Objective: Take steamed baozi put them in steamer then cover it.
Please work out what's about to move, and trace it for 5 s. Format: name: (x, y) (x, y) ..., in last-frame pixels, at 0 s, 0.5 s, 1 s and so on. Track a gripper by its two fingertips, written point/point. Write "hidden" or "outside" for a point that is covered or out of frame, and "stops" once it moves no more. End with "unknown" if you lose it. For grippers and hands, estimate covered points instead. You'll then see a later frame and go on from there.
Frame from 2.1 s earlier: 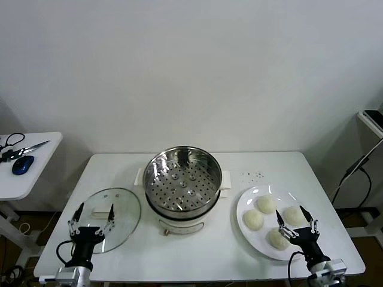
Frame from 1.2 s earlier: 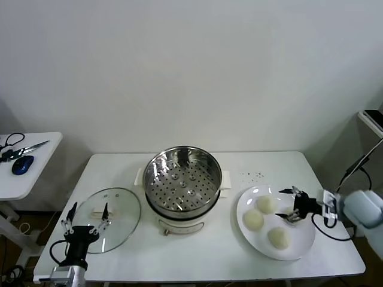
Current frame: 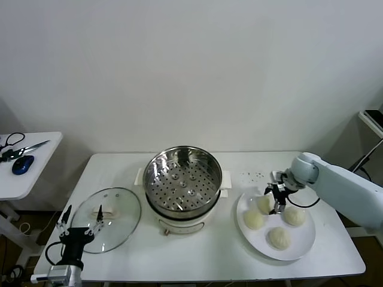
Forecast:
white baozi: (267, 204) (266, 203) (264, 183) (241, 148) (204, 145) (191, 158) (183, 166) stops
robot's left gripper: (71, 205)/(100, 204) (69, 206)/(99, 205) (68, 207)/(98, 206) (70, 208)/(100, 207) (71, 208)/(100, 208) (71, 209)/(101, 209) (71, 210)/(101, 209) (72, 212)/(102, 211) (78, 208)/(107, 208) stops
robot's right gripper: (265, 196)/(269, 216) (265, 197)/(269, 212) (259, 166)/(266, 181) (221, 138)/(236, 149) (184, 154)/(201, 158) (175, 167)/(192, 168) (175, 167)/(196, 169) (185, 157)/(207, 163) (226, 150)/(240, 170) (259, 185)/(266, 207) (260, 207)/(265, 230)

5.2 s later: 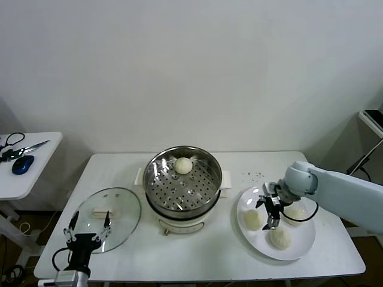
white baozi: (253, 219) (253, 219) (255, 217) (256, 180) (223, 152) (185, 164) (174, 173) (169, 180) (166, 184) stops
robot's left gripper: (78, 210)/(108, 210) (78, 212)/(108, 211) (79, 213)/(108, 212) (83, 211)/(112, 210) (89, 210)/(118, 211) (89, 212)/(117, 213) (90, 210)/(118, 211) (91, 210)/(119, 212) (90, 209)/(118, 210) (87, 210)/(116, 210) (85, 212)/(114, 212)
robot's right gripper: (257, 209)/(263, 230) (253, 211)/(258, 231) (256, 209)/(259, 226) (255, 167)/(259, 183) (216, 142)/(219, 159) (178, 161)/(181, 177) (166, 174)/(170, 191) (167, 172)/(171, 192) (202, 157)/(207, 178) (254, 182)/(261, 205) (273, 216)/(281, 239)

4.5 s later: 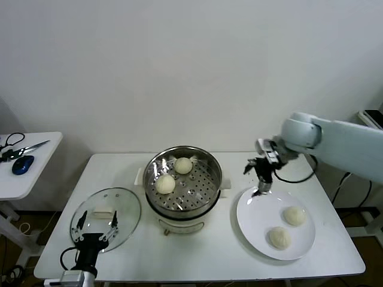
white baozi: (279, 238) (279, 238) (279, 237) (279, 236) (277, 227) (263, 185) (237, 184) (208, 192) (186, 199) stops
robot's left gripper: (87, 210)/(116, 210) (85, 212)/(114, 212) (85, 216)/(113, 215) (85, 217)/(113, 216) (87, 216)/(115, 216) (91, 216)/(119, 217) stops
robot's right gripper: (254, 182)/(261, 205) (273, 216)/(281, 239) (278, 226)/(287, 250) (278, 229)/(285, 249) (277, 220)/(286, 238) (254, 175)/(270, 188) (208, 160)/(228, 165) (181, 189)/(201, 190) (174, 201)/(198, 200) (179, 184)/(204, 186) (229, 160)/(246, 177)

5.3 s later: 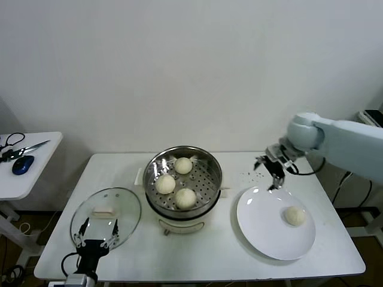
white baozi: (294, 216) (294, 216) (294, 216) (294, 216) (284, 197) (272, 174) (241, 152) (209, 160) (200, 174) (200, 178) (200, 179)
robot's left gripper: (89, 217)/(117, 218) (87, 220)/(115, 221) (88, 222)/(115, 223) (88, 222)/(115, 223) (87, 223)/(115, 224) (92, 220)/(119, 222) (98, 219)/(125, 222) (98, 217)/(125, 220) stops
robot's right gripper: (262, 175)/(274, 196) (289, 202)/(297, 224) (294, 208)/(301, 229) (294, 208)/(301, 228) (291, 205)/(296, 222) (273, 170)/(276, 186) (237, 141)/(239, 158) (206, 153)/(209, 169) (200, 169)/(205, 185) (201, 169)/(206, 188) (202, 159)/(207, 179)

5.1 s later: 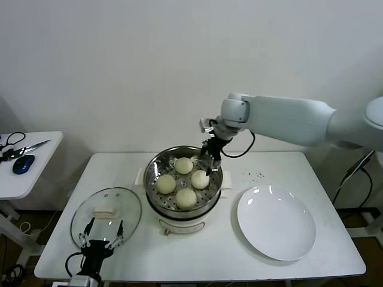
glass lid with white handle: (106, 220) (106, 220) (106, 220) (106, 220) (106, 220) (106, 220) (106, 220) (104, 220) (100, 218) (86, 207) (83, 190)
robot's left gripper: (95, 217)/(122, 219) (92, 213)/(119, 216) (85, 205)/(113, 209) (88, 192)/(108, 206) (97, 200)/(104, 216) (101, 198)/(105, 213) (101, 191)/(106, 206) (104, 194)/(106, 202) (103, 196)/(104, 198) (86, 185)/(87, 186) (76, 165)/(77, 166)
robot's right gripper: (204, 155)/(208, 175) (209, 136)/(205, 158) (234, 131)/(220, 149) (270, 149)/(251, 161) (289, 168)/(268, 175) (295, 176)/(273, 182) (292, 180)/(271, 187) stops

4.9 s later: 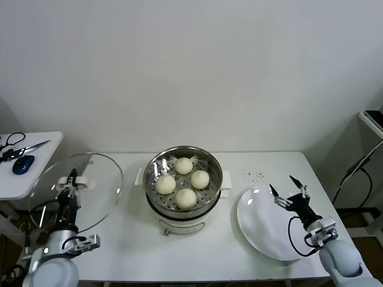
glass lid with white handle: (76, 194) (109, 176) (150, 172) (178, 175) (182, 177) stops
robot's left gripper: (75, 169)/(75, 171) (106, 151)/(107, 152) (148, 145)/(149, 147) (178, 148)/(178, 150) (181, 152)/(181, 154) (182, 154)/(182, 155) (182, 155)/(182, 156) (178, 154)/(179, 160) (168, 152)/(173, 169) (139, 155)/(152, 172) (96, 171)/(122, 181)
robot's right gripper: (290, 180)/(270, 188) (292, 180)/(272, 188) (298, 180)/(278, 188) (302, 181)/(280, 188) (302, 181)/(281, 189) (301, 181)/(280, 189) (300, 181)/(279, 189) (300, 180)/(279, 188) (299, 179)/(278, 187) (298, 181)/(277, 187) (295, 186)/(274, 192)

